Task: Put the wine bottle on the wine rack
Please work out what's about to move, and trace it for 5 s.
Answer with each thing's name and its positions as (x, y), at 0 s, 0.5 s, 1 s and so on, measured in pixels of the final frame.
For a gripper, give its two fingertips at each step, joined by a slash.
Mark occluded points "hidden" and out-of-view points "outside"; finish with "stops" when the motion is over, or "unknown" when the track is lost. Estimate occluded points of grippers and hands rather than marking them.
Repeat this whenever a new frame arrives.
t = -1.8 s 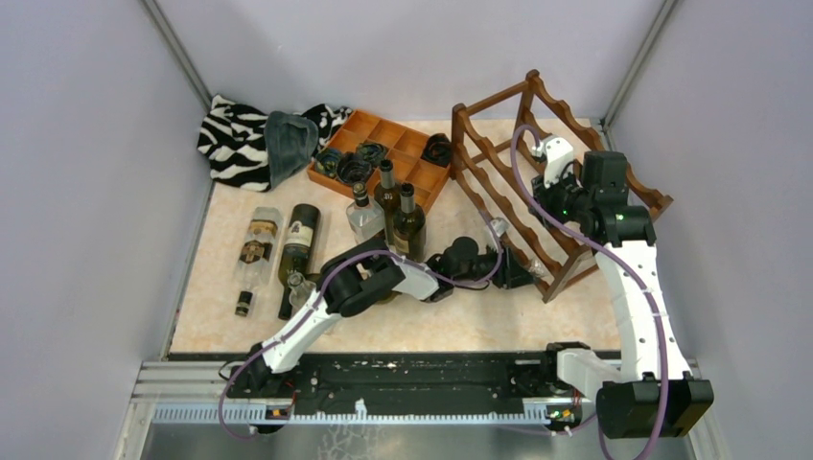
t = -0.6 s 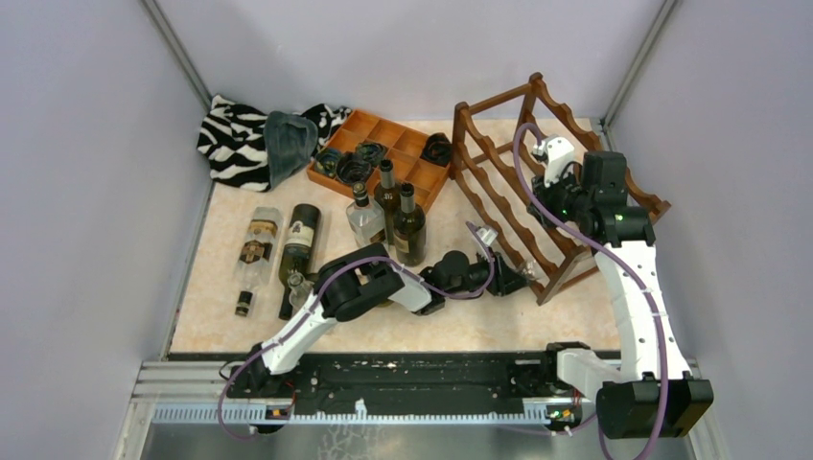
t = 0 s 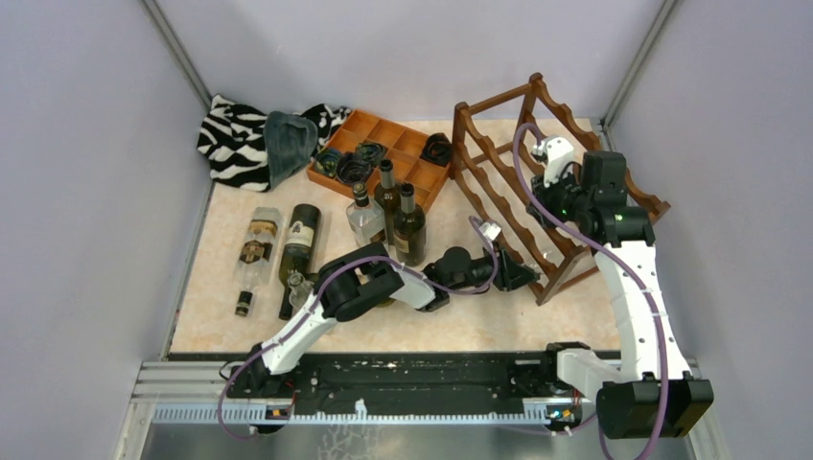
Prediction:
robot's left gripper: (534, 272)/(539, 276) (535, 272)/(540, 275) (537, 267)/(543, 270) (539, 269)/(546, 272) (535, 269)/(546, 275) (533, 265)/(547, 276) (526, 259)/(547, 277) (506, 271)/(527, 293) (502, 280)/(516, 308) (459, 262)/(474, 298) (407, 236)/(431, 271)
robot's right gripper: (528, 208)/(533, 205) (527, 208)/(532, 205) (527, 208)/(532, 205) (527, 208)/(532, 205) (528, 208)/(532, 205) (528, 208)/(532, 205) (527, 208)/(532, 205) (504, 217)/(529, 198) (511, 186)/(544, 157) (492, 214)/(509, 173) (472, 253)/(473, 208)

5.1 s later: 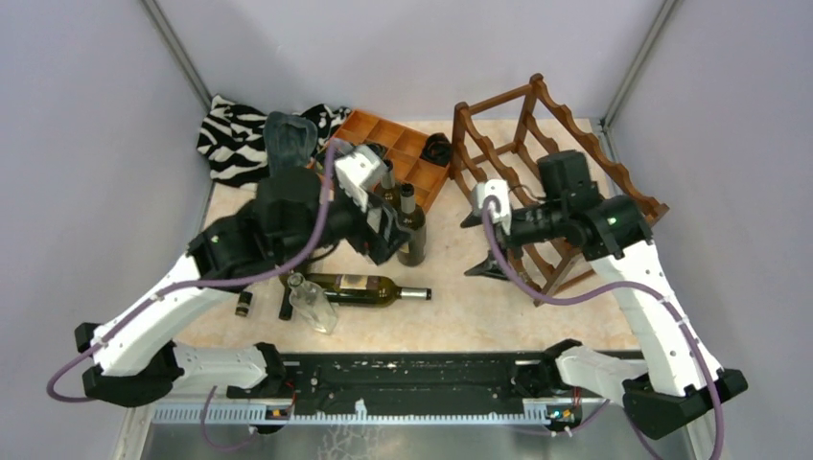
green wine bottle with silver neck: (362, 290) (362, 290) (362, 290) (362, 290) (366, 290) (374, 291) (403, 298) (430, 301) (450, 296) (464, 285) (472, 276)
robot's left gripper: (387, 206)/(416, 235) (379, 210)/(410, 236) (360, 208)/(392, 231) (358, 215)/(389, 237) (358, 220)/(388, 241) (362, 222)/(392, 243) (373, 227)/(398, 249) (391, 236)/(410, 262) (417, 273)/(418, 312) (439, 289)/(436, 329) (457, 277)/(464, 319)
robot's right gripper: (465, 271)/(461, 227) (443, 310)/(434, 273) (421, 306)/(419, 273) (416, 308)/(416, 282) (419, 303)/(420, 292) (431, 299)/(433, 289) (465, 308)/(465, 297) (497, 309)/(497, 298) (510, 292)/(510, 280) (506, 280)/(505, 267) (491, 265)/(491, 252)

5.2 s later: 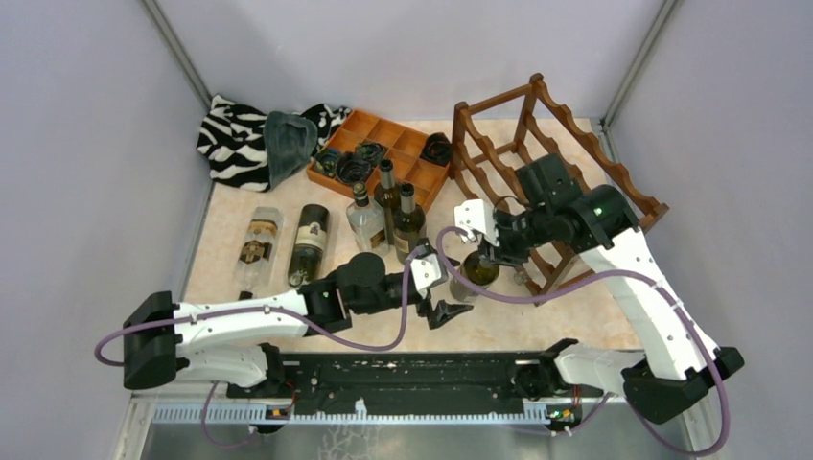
green wine bottle with silver neck: (475, 272) (469, 274) (463, 281) (457, 287) (445, 296) (446, 291) (459, 263) (459, 262) (459, 264) (460, 280) (453, 300)
robot's left gripper: (461, 266)/(473, 306) (463, 251)/(481, 280) (477, 258)/(481, 264) (465, 260)/(472, 270) (447, 263)/(454, 272) (444, 258)/(452, 266) (451, 230)/(459, 239) (448, 221)/(456, 229) (424, 216)/(447, 238) (391, 241)/(412, 266) (357, 243)/(379, 275)
robot's right gripper: (483, 261)/(482, 248) (466, 256)/(465, 244) (462, 264)/(460, 238) (469, 252)/(469, 211) (469, 294)/(468, 256) (459, 304)/(456, 265) (453, 300)/(451, 263) (450, 294)/(447, 265) (456, 303)/(454, 273) (467, 316)/(463, 286) (472, 325)/(466, 293)

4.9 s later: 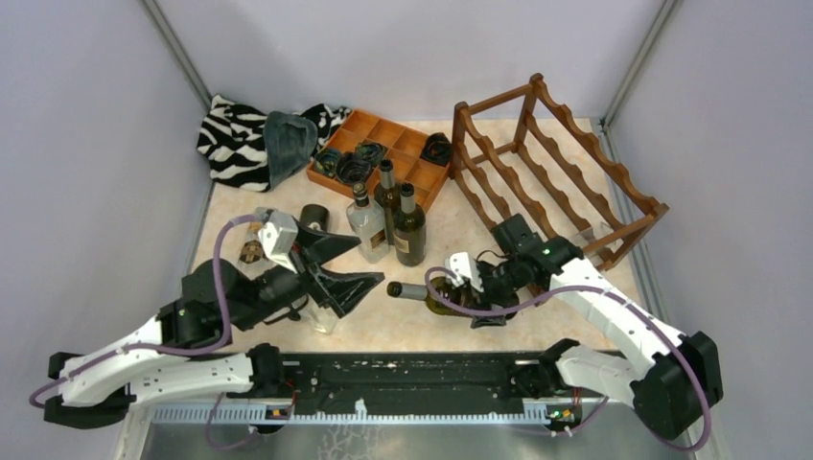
green wine bottle with silver neck: (455, 297) (442, 314) (446, 316) (448, 315) (448, 315) (449, 315) (449, 315) (452, 316) stops
robot's left gripper: (362, 241)/(384, 273) (350, 267)/(371, 293) (360, 275)/(382, 300) (365, 281)/(387, 306) (371, 288)/(391, 313) (378, 291)/(398, 317) (391, 301)/(409, 328) (388, 300)/(400, 322) (396, 322)/(405, 347) (401, 326)/(413, 350) (401, 318)/(417, 339)
robot's right gripper: (471, 324)/(466, 292) (472, 319)/(460, 289) (474, 304)/(456, 279) (477, 303)/(457, 279) (476, 304)/(455, 273) (473, 304)/(455, 270) (471, 307)/(459, 269) (478, 315)/(469, 276) (482, 316)/(476, 278) stops

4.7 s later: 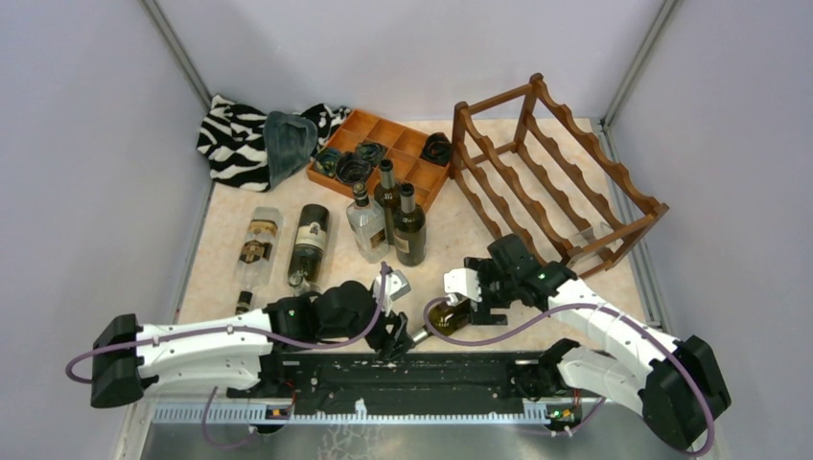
robot's left gripper: (399, 322)/(415, 344) (407, 315)/(423, 336) (404, 324)/(416, 344) (411, 324)/(420, 339) (416, 324)/(424, 336) (426, 325)/(432, 335) (425, 325)/(434, 336) (429, 326)/(436, 335) (422, 328)/(429, 338) (414, 330)/(421, 339) (419, 321)/(426, 331)
robot's right gripper: (480, 315)/(478, 278) (480, 315)/(478, 278) (480, 315)/(478, 278) (479, 315)/(478, 278) (479, 316)/(477, 279) (479, 315)/(477, 279) (479, 316)/(477, 279) (480, 314)/(479, 278) (477, 318)/(475, 279) (464, 304)/(458, 262) (461, 281)/(453, 234)

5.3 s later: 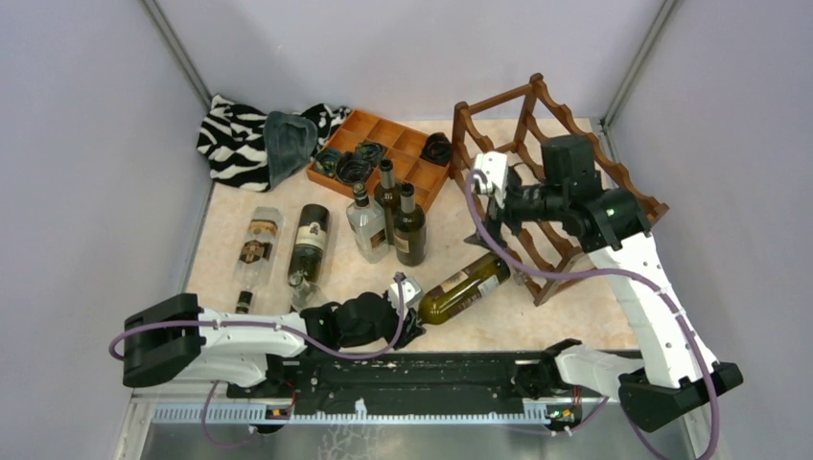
green wine bottle with silver neck: (457, 292) (462, 290) (466, 288) (471, 286) (475, 283) (487, 277) (502, 265) (515, 254) (525, 245) (533, 236) (537, 234)
wooden wine rack: (554, 189) (554, 189) (554, 189) (554, 192) (554, 201) (553, 206) (551, 208) stops
clear glass bottle: (568, 248) (568, 248) (568, 248) (569, 250) (575, 260) (576, 264) (575, 266) stops
robot's left gripper: (419, 320)/(425, 329) (423, 317)/(430, 326) (426, 315)/(432, 324) (430, 312)/(437, 321) (437, 309)/(444, 318) (449, 305)/(457, 313) (464, 293)/(472, 301) (474, 282)/(482, 290) (487, 274)/(495, 282) (495, 264)/(503, 271) (498, 269)/(506, 277)
robot's right gripper: (465, 238)/(475, 193) (496, 192)/(527, 169) (511, 191)/(522, 185) (514, 193)/(519, 190) (518, 208)/(523, 205) (518, 211)/(523, 208) (516, 216)/(520, 212) (515, 220)/(519, 217) stops

